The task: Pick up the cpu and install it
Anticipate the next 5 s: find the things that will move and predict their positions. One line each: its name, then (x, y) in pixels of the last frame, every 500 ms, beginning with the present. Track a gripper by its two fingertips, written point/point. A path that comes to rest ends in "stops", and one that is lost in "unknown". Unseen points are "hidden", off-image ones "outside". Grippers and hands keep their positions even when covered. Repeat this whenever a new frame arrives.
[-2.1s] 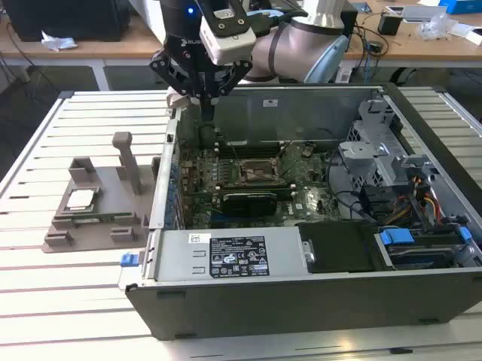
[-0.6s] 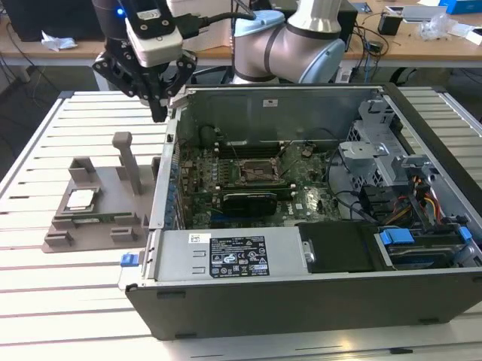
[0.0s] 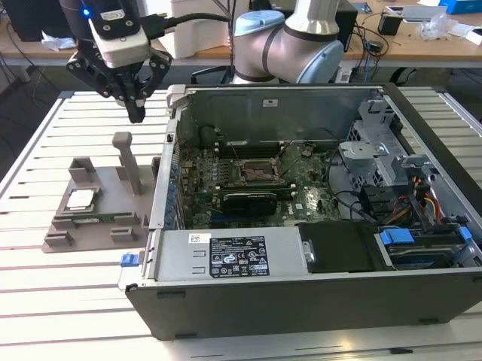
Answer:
gripper: (139, 119)/(139, 119) (124, 120)/(124, 120) (108, 120)/(108, 120) (92, 121)/(91, 121) (76, 121)/(75, 121) (64, 119)/(63, 119) (53, 118)/(53, 118) (40, 117)/(40, 117) (29, 118)/(29, 118) (24, 122)/(23, 122) (27, 123)/(27, 123)

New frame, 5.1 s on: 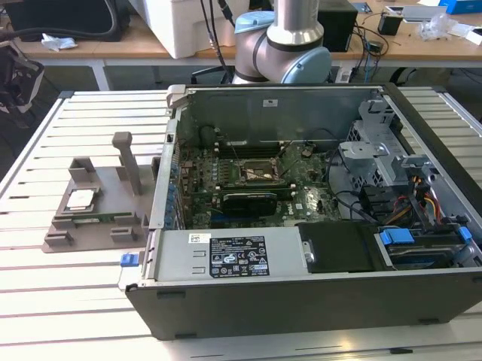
gripper: (28, 124)/(27, 124) (28, 124)/(27, 124) (28, 124)/(27, 124) (28, 124)/(27, 124) (37, 124)/(18, 123) (43, 122)/(10, 122) (44, 124)/(6, 124) (46, 124)/(8, 125) (49, 127)/(12, 128) (52, 131)/(15, 132) (53, 134)/(16, 135)

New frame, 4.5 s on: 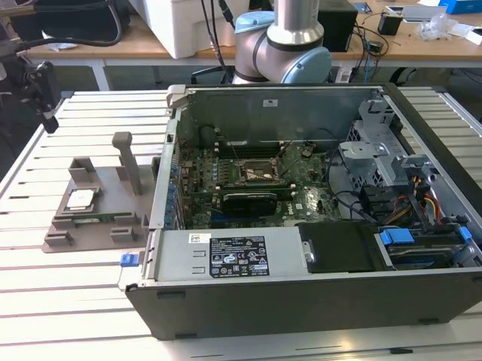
gripper: (52, 131)/(15, 132) (53, 134)/(16, 135) (55, 137)/(19, 138) (57, 140)/(21, 141) (58, 142)/(22, 143) (59, 144)/(24, 145) (61, 147)/(25, 148) (63, 150)/(28, 151) (65, 153)/(31, 154) (69, 156)/(35, 158) (72, 158)/(38, 159)

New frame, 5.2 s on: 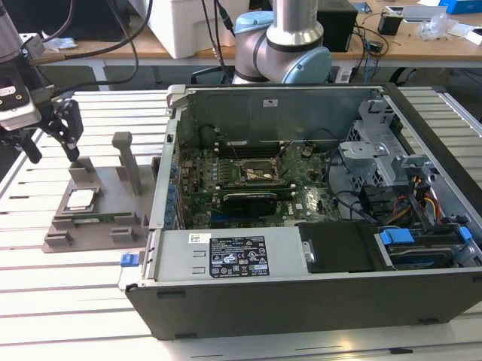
gripper: (73, 158)/(39, 160) (75, 160)/(41, 161) (78, 162)/(44, 163) (80, 163)/(47, 165) (82, 165)/(49, 166) (84, 167)/(51, 168) (88, 170)/(56, 172) (91, 174)/(58, 176) (90, 177)/(58, 179) stops

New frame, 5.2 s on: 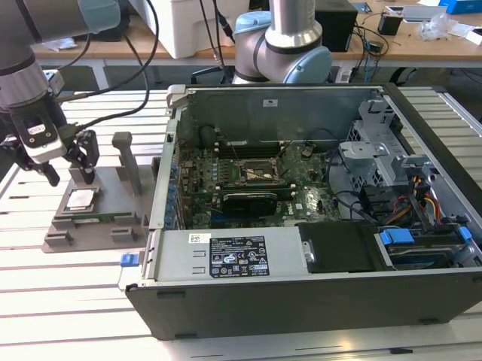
gripper: (89, 181)/(57, 183) (88, 182)/(57, 183) (89, 183)/(57, 185) (90, 184)/(58, 186) (90, 186)/(59, 188) (91, 187)/(60, 189) (92, 190)/(62, 192) (94, 194)/(64, 196) (95, 197)/(65, 198) stops

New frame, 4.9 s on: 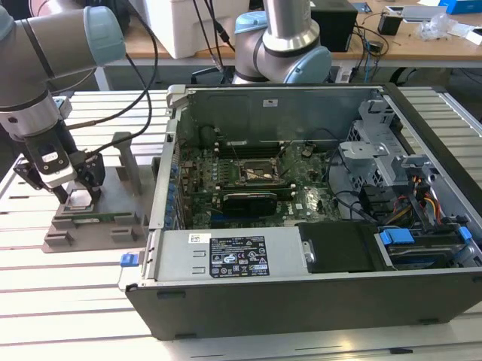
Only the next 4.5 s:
square silver CPU: (81, 199) (81, 199) (80, 199) (80, 199) (79, 199) (78, 198) (75, 194) (73, 190) (70, 186) (67, 181)
gripper: (95, 198)/(65, 200) (94, 199)/(64, 201) (94, 199)/(65, 201) (92, 200)/(68, 202) (92, 200)/(68, 202) (92, 200)/(68, 202) (89, 195)/(65, 197) (86, 190)/(62, 191) (84, 185)/(59, 187) (81, 180)/(56, 182)

